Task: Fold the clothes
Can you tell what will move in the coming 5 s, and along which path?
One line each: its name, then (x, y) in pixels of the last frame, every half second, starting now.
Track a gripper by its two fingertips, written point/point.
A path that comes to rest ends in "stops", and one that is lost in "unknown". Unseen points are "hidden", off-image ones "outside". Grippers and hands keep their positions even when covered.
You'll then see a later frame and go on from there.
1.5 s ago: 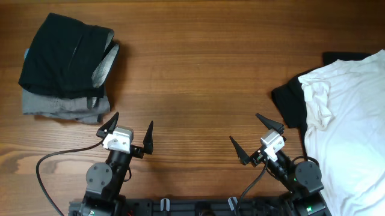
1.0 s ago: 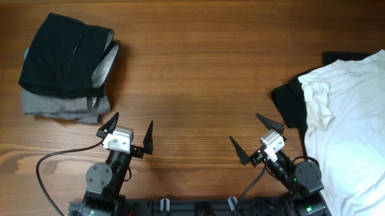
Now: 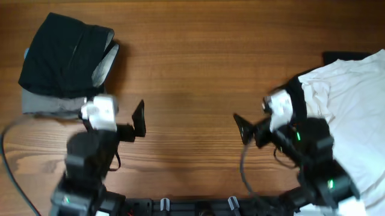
white t-shirt: (349, 132) (349, 132) (349, 132) (350, 131) (345, 109) (242, 110) (217, 111) (217, 111) (217, 111) (211, 107) (211, 107)
robot's left gripper: (107, 96)/(142, 100) (126, 59)/(160, 63) (128, 59)/(161, 63) (128, 59)/(161, 63) (114, 55)/(150, 58) (44, 60)/(95, 56) (114, 36)/(151, 39) (172, 35)/(193, 38) (181, 53)/(192, 56) (134, 44)/(136, 44) (153, 28)/(162, 28)
robot's right gripper: (234, 112)/(262, 97) (249, 59)/(279, 61) (307, 74)/(326, 91) (319, 87)/(319, 87) (349, 18)/(350, 18) (137, 100)/(155, 84) (235, 50)/(261, 52) (253, 63)/(280, 70) (252, 64)/(278, 72) (258, 71)/(285, 82) (325, 78)/(335, 87)

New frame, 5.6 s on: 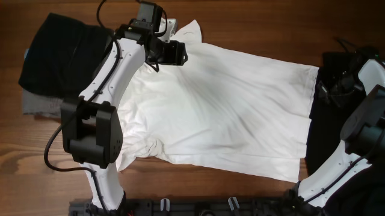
white t-shirt: (211, 107) (214, 107) (214, 107) (212, 106) (207, 104) (200, 98) (193, 93) (191, 92) (190, 93) (195, 93) (206, 93)
loose black garment: (343, 129) (360, 139) stops
robot's left gripper: (169, 57)/(187, 59) (167, 65)/(187, 66) (174, 55)/(181, 56) (181, 52)/(181, 52) (146, 39)/(147, 38) (145, 17)/(166, 14) (159, 41)/(185, 40) (128, 42)/(159, 41) (119, 42)/(157, 40) (119, 48)/(156, 46) (119, 49)/(156, 47)
robot's right gripper: (319, 99)/(319, 100) (381, 127)/(381, 127) (354, 47)/(359, 57) (285, 61)/(293, 67) (276, 74)/(288, 81) (276, 78)/(285, 82) (261, 82)/(278, 88) (247, 86)/(265, 89) (240, 84)/(253, 85) (247, 82)/(248, 82) (293, 82)/(304, 90)

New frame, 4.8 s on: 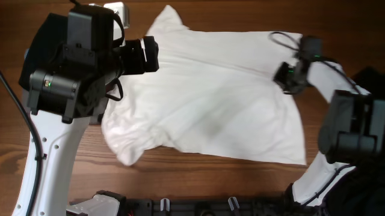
white t-shirt: (203, 93) (211, 93) (218, 94) (225, 94) (224, 89) (207, 82) (207, 82) (215, 84) (224, 85) stops
robot's left gripper: (119, 49)/(156, 47) (119, 49)/(156, 48) (130, 60)/(162, 57) (164, 69)/(165, 69) (170, 63)/(170, 63) (147, 44)/(153, 43) (133, 52)/(149, 47) (131, 76)/(152, 71) (163, 85)/(164, 85) (168, 83)/(178, 83) (183, 40)/(185, 40)
robot's right gripper: (281, 86)/(281, 86) (288, 74)/(302, 82) (243, 74)/(260, 77) (243, 78)/(260, 84) (244, 81)/(261, 86) (252, 72)/(273, 78) (275, 87)/(275, 87) (323, 92)/(335, 103) (283, 83)/(284, 84) (325, 103)/(329, 107) (294, 76)/(301, 81)

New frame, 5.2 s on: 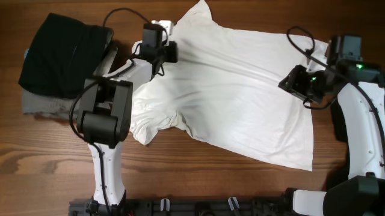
white t-shirt: (226, 86) (207, 82) (205, 82) (207, 83) (208, 83) (208, 83) (207, 85) (205, 88) (205, 88) (205, 88) (209, 85)
robot's left gripper: (172, 46)/(175, 46) (139, 41)/(142, 40) (129, 38)/(143, 34) (129, 73)/(140, 70) (127, 115)/(138, 110) (143, 151)/(153, 142) (137, 157)/(137, 157) (105, 150)/(105, 149) (104, 149)/(104, 149) (104, 148)/(104, 148) (96, 142)/(96, 142)
robot's right gripper: (279, 85)/(287, 89) (272, 91)/(285, 97) (280, 101)/(301, 109) (284, 117)/(302, 130) (294, 97)/(315, 114) (298, 95)/(320, 113) (298, 95)/(320, 113) (295, 106)/(318, 127) (285, 145)/(300, 167) (285, 156)/(286, 157) (323, 128)/(324, 128)

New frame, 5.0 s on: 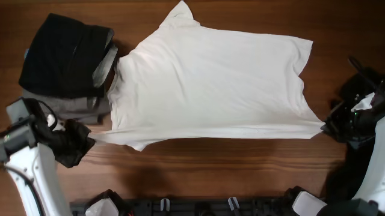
white t-shirt: (209, 85) (210, 85) (213, 81) (214, 80) (214, 80) (214, 84) (215, 92) (215, 96) (214, 96) (214, 96) (214, 92)
robot's left gripper: (96, 142)/(96, 142) (91, 115)/(91, 115) (126, 67)/(126, 67) (121, 84)/(137, 78) (126, 118)/(140, 112) (123, 118)/(124, 118) (112, 126)/(124, 120) (121, 120)/(133, 113) (136, 101)/(146, 97) (155, 85)/(155, 85) (151, 68)/(151, 68)
robot's right gripper: (323, 128)/(324, 128) (328, 120)/(328, 121) (316, 97)/(316, 97) (301, 100)/(317, 118) (289, 123)/(305, 142) (295, 123)/(296, 123) (316, 126)/(325, 138) (309, 122)/(320, 135) (297, 119)/(309, 132) (289, 124)/(301, 137) (286, 122)/(301, 136)

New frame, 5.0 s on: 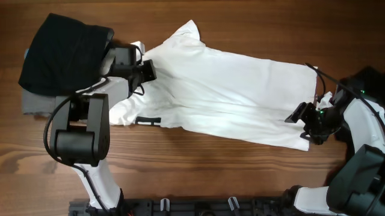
white t-shirt: (214, 92) (206, 88) (222, 99) (222, 99) (222, 99) (222, 99) (221, 99) (219, 98) (220, 100) (219, 108) (215, 119)
robot's left gripper: (151, 68)/(151, 68) (141, 65)/(142, 65) (136, 55)/(142, 54) (165, 40)/(180, 43) (180, 25)/(194, 28) (195, 45)/(195, 45) (183, 26)/(183, 26) (182, 31)/(182, 31) (179, 36)/(179, 36) (160, 79)/(160, 79) (153, 105)/(153, 105)
robot's right gripper: (286, 122)/(301, 136) (289, 138)/(293, 144) (324, 136)/(332, 149) (320, 99)/(329, 111) (321, 95)/(332, 107) (326, 82)/(339, 95) (316, 64)/(333, 74) (310, 67)/(323, 74) (313, 74)/(313, 74) (333, 99)/(333, 99) (335, 108)/(335, 108)

